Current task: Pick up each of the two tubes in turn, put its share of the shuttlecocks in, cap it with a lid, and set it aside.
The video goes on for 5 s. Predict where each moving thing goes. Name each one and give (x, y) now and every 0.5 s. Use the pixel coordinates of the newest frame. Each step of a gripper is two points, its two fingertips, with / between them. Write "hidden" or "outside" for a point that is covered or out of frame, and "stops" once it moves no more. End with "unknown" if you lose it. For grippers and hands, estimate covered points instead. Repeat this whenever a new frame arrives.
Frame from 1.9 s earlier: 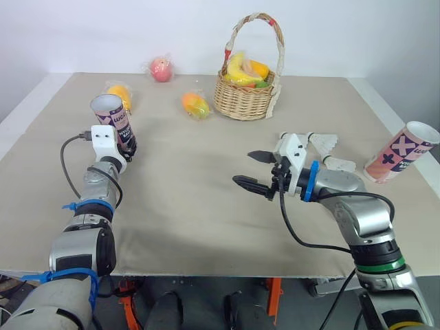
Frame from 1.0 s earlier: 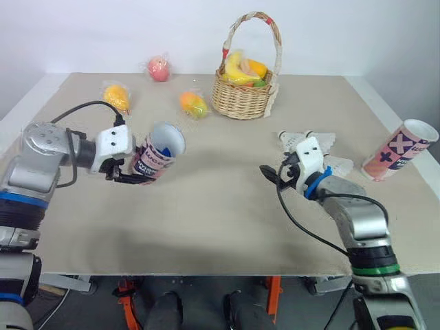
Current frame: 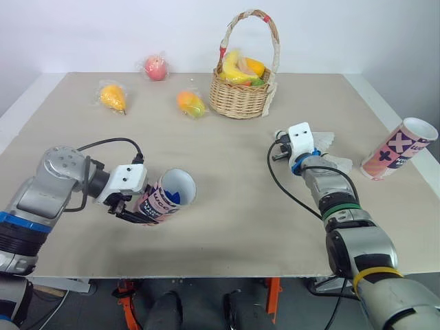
pink shuttlecock tube: (166, 197) (169, 199) (172, 200) (173, 200) (173, 201) stops
white shuttlecock: (290, 140) (255, 156) (219, 173) (206, 181) (194, 189) (181, 197) (181, 197) (181, 197) (182, 196) hidden hidden
white shuttlecock: (339, 166) hidden hidden hidden hidden (339, 166) (329, 157) (319, 148) (234, 173) (197, 189) (185, 194)
left gripper: (159, 223)/(158, 195) (161, 223)/(161, 196) (163, 223)/(164, 197) (164, 224)/(165, 197) (164, 224)/(165, 197) (165, 225)/(166, 197) (165, 226)/(166, 198) (164, 226)/(165, 198) (167, 226)/(167, 197) stops
right gripper: (273, 157)/(288, 143) (248, 172)/(258, 160) (223, 186)/(228, 177) (257, 185)/(268, 174) (291, 184)/(307, 171) (324, 183)/(346, 168) (317, 171)/(331, 162) (310, 158)/(315, 155) (232, 185)/(236, 178) (220, 195)/(214, 171) (276, 178)/(283, 157)

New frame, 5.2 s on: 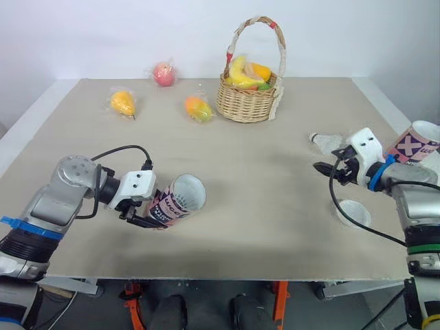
pink shuttlecock tube: (176, 201) (175, 201) (175, 201) (176, 201) (176, 201) (176, 201) (176, 201) (177, 201) (177, 201) (179, 199) (200, 164)
white shuttlecock: (326, 142) (324, 142) (312, 134) (282, 140) (225, 166) (190, 184) (188, 192) (188, 192) hidden (189, 189) (203, 146)
left gripper: (168, 227)/(167, 199) (167, 228)/(166, 199) (168, 228)/(167, 199) (169, 227)/(168, 199) (169, 227)/(168, 199) (169, 227)/(168, 199) (169, 227)/(168, 199) (169, 227)/(168, 199) (171, 225)/(170, 197) (172, 224)/(170, 196) (203, 199)/(197, 167)
right gripper: (313, 165)/(331, 152) (307, 153)/(325, 144) (306, 145)/(316, 139) (286, 150)/(290, 146) (237, 174)/(240, 169) (204, 192)/(195, 157) (210, 187)/(206, 165) (190, 195)/(189, 190) (181, 199)/(179, 196) (205, 181)/(202, 177) (294, 176)/(295, 162)

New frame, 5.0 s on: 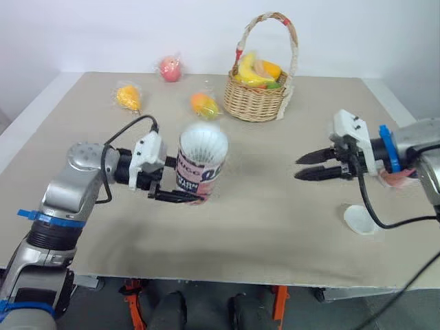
pink shuttlecock tube: (200, 164) (223, 186) (233, 183) (231, 190) (229, 189) stops
white shuttlecock: (203, 146) (225, 170) (234, 169) (233, 178) (230, 176) (228, 174) hidden hidden hidden hidden hidden
round white plastic lid: (357, 217) (357, 217) (357, 218) (346, 211) (298, 175) (251, 171) (235, 169) (229, 169) stops
left gripper: (203, 199)/(197, 167) (231, 214)/(224, 189) (241, 209)/(234, 186) (238, 216)/(232, 193) (238, 215)/(231, 192) (237, 215)/(231, 192) stops
right gripper: (294, 176)/(295, 162) (343, 198)/(347, 177) (353, 215)/(356, 199) (343, 201)/(345, 197) (292, 162)/(294, 157) (239, 161)/(237, 156) (223, 160)/(221, 155) (217, 159)/(214, 155) (216, 161)/(213, 157) stops

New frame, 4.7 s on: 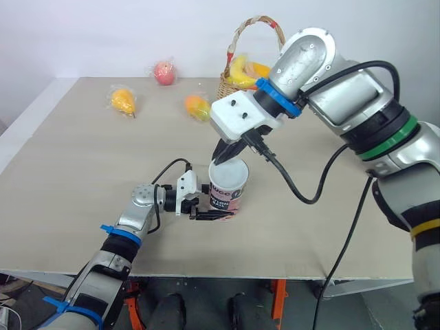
pink shuttlecock tube: (228, 188) (228, 188) (228, 188) (228, 188) (228, 188) (227, 188) (224, 187) (221, 186) (219, 186) (223, 186) (223, 177)
round white plastic lid: (229, 172) (230, 171) (232, 170) (231, 169) (230, 171) (231, 172) (226, 170) (222, 168) (221, 169) (224, 170) (223, 160)
left gripper: (234, 214)/(228, 191) (234, 214)/(228, 191) (234, 214)/(228, 191) (234, 214)/(228, 191) (234, 214)/(228, 191) (234, 214)/(227, 191) (231, 213)/(225, 190) (229, 211)/(222, 189) (228, 211)/(221, 189) (231, 212)/(224, 190) (232, 204)/(223, 179)
right gripper: (215, 164)/(212, 160) (217, 163)/(215, 159) (219, 161)/(217, 157) (219, 161)/(216, 157) (218, 163)/(215, 159) (224, 165)/(216, 153) (228, 168)/(214, 144) (222, 175)/(220, 171) (219, 173)/(215, 170) (251, 160)/(243, 120) (259, 201)/(263, 171)

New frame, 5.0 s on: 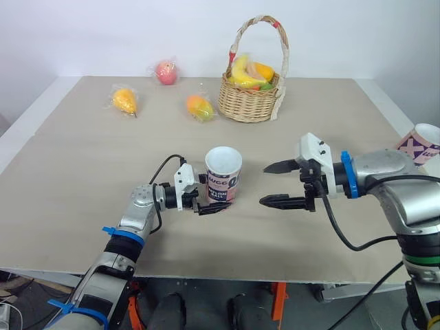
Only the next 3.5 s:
pink shuttlecock tube: (223, 177) (224, 179) (215, 180) (215, 177) (229, 168) (243, 160) (330, 143) (348, 147)
round white plastic lid: (223, 160) (226, 161) (215, 164) (215, 161) (231, 151) (247, 140) (341, 121) (363, 125)
left gripper: (232, 204)/(223, 179) (206, 212)/(201, 186) (186, 203)/(181, 170) (177, 195)/(173, 158) (186, 189)/(182, 151) (194, 184)/(190, 145) (218, 159)/(209, 129) (227, 148)/(213, 123)
right gripper: (259, 201)/(263, 171) (245, 203)/(252, 173) (221, 200)/(228, 172) (209, 195)/(218, 169) (219, 185)/(228, 162) (228, 176)/(239, 155) (309, 150)/(330, 137) (325, 157)/(350, 144)

